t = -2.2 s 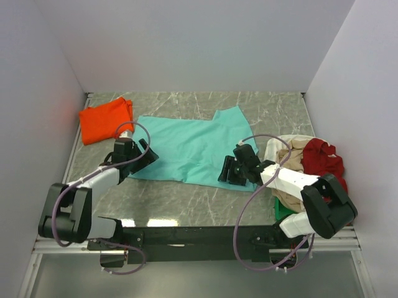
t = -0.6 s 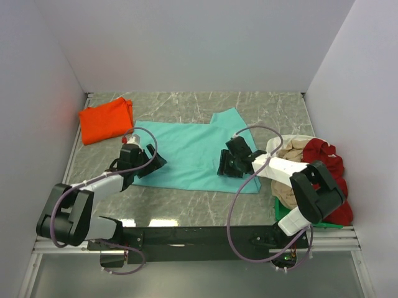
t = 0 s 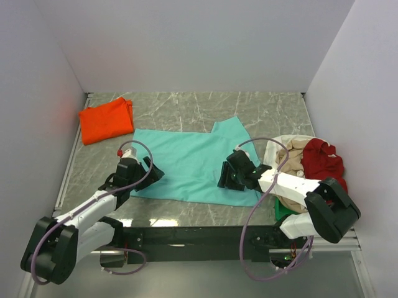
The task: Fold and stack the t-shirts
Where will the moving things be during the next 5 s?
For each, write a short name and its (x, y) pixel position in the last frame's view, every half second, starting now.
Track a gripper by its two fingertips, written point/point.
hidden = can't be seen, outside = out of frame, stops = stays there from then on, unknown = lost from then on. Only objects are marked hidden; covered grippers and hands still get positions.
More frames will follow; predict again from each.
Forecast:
robot's left gripper: (149, 181)/(163, 173) (145, 175)/(161, 167) (140, 157)/(157, 149) (136, 155)/(153, 146) (137, 155)/(153, 146) (137, 155)/(154, 147) (137, 156)/(154, 148) (135, 141)/(148, 134) (138, 135)/(144, 133) (136, 135)/(142, 133) (139, 132)/(140, 132)
robot's right gripper: (218, 186)/(229, 188) (226, 183)/(238, 185) (233, 135)/(244, 137) (237, 113)/(243, 115) (236, 120)/(242, 122) (235, 121)/(240, 122) (238, 122)/(240, 122) (239, 123)/(239, 123) stops

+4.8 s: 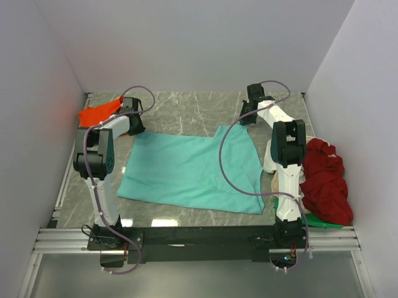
teal t-shirt: (196, 171) (197, 166) (198, 161) (199, 158) (198, 163) (197, 167) (196, 169) stops
robot's left gripper: (137, 133)/(141, 132) (140, 131)/(140, 131) (144, 123)/(144, 123) (145, 121)/(145, 121) (140, 126)/(140, 126) (135, 132)/(135, 132) (132, 142)/(132, 142) (129, 150)/(130, 150) (116, 147)/(129, 139) (134, 148)/(146, 142) (161, 148)/(172, 143)
robot's right gripper: (241, 124)/(241, 124) (241, 124)/(241, 124) (248, 113)/(248, 113) (249, 121)/(249, 121) (251, 133)/(251, 133) (254, 145)/(254, 145) (248, 162)/(248, 162) (249, 172)/(249, 172) (240, 176)/(248, 177) (232, 169)/(240, 171) (234, 171)/(242, 172)

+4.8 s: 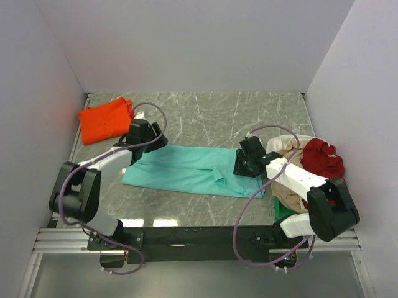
robot's left gripper: (155, 145)/(167, 140) (162, 150)/(172, 146) (151, 163)/(161, 158) (154, 162)/(164, 158) (161, 168)/(171, 165) (159, 172)/(169, 168) (162, 180)/(172, 177) (164, 189)/(174, 187) (159, 193)/(169, 191) (162, 196)/(171, 193) (163, 200)/(173, 198)
robot's right gripper: (234, 172)/(242, 173) (235, 169)/(243, 171) (234, 155)/(242, 157) (231, 140)/(239, 141) (227, 157)/(235, 158) (224, 158)/(232, 159) (218, 144)/(225, 144) (214, 136)/(222, 136) (213, 131)/(221, 131) (208, 142)/(216, 143) (207, 146)/(214, 147)

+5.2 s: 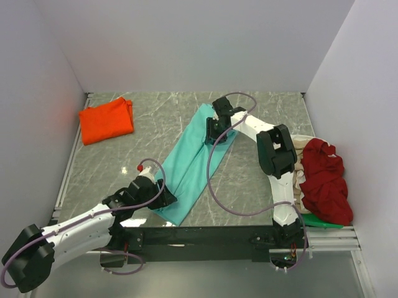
teal t-shirt: (195, 164) (201, 162) (206, 163) stops
robot's left gripper: (167, 201)/(176, 199) (178, 207)/(187, 205) (197, 211)/(207, 210) (200, 208)/(211, 208) (180, 205)/(193, 203) (171, 204)/(183, 203) (169, 207)/(181, 206) (168, 209)/(180, 208) (169, 211)/(179, 210) (170, 213)/(176, 213) (174, 214)/(174, 214)
robot's right gripper: (206, 143)/(213, 144) (209, 136)/(216, 136) (217, 131)/(224, 132) (219, 136)/(226, 137) (221, 151)/(228, 152) (223, 190)/(231, 190) (219, 216)/(226, 216) (215, 222)/(222, 223) (217, 224)/(219, 224) stops

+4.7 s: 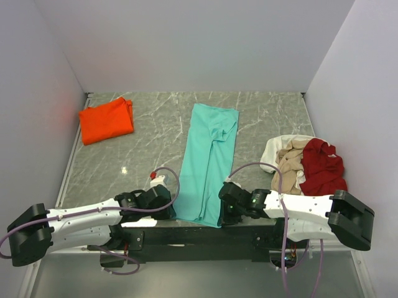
teal t-shirt: (207, 165) (208, 166) (208, 168) (209, 165) (210, 158) (211, 150) (211, 143) (211, 142) stops
robot's left gripper: (171, 214)/(175, 214) (175, 215)/(175, 215) (177, 220)/(177, 220) (182, 207)/(182, 207) (186, 189)/(186, 189) (191, 167)/(191, 167) (191, 143)/(191, 143) (194, 132)/(194, 132) (195, 122)/(195, 122) (194, 125)/(194, 125) (186, 129)/(195, 126)
robot's right gripper: (218, 224)/(218, 224) (220, 225)/(220, 225) (223, 228)/(223, 228) (225, 218)/(225, 218) (225, 198)/(225, 198) (229, 176)/(229, 176) (230, 154)/(230, 154) (230, 140)/(230, 140) (233, 130)/(233, 130) (230, 133)/(230, 133) (225, 126)/(238, 129)

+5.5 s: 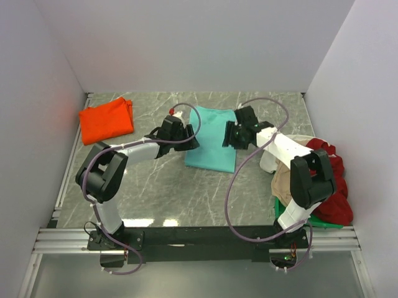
teal t-shirt: (211, 140) (211, 140) (211, 140) (211, 140) (211, 140) (211, 140) (211, 141) (210, 150) (210, 163) (210, 166) (210, 156)
robot's left gripper: (189, 146)/(198, 145) (185, 161)/(194, 159) (184, 164)/(191, 163) (184, 165)/(190, 164) (186, 166)/(191, 165) (188, 168)/(190, 167) (192, 169)/(192, 169) (188, 179)/(188, 179) (186, 189)/(186, 189) (186, 187)/(186, 187) (189, 168)/(189, 168)
robot's right gripper: (224, 145)/(234, 147) (224, 166)/(234, 167) (228, 171)/(237, 172) (229, 169)/(237, 170) (229, 171)/(235, 172) (232, 171)/(233, 171) (232, 171)/(232, 171) (237, 176)/(237, 176) (237, 187)/(237, 187) (239, 178)/(239, 178) (240, 156)/(240, 156)

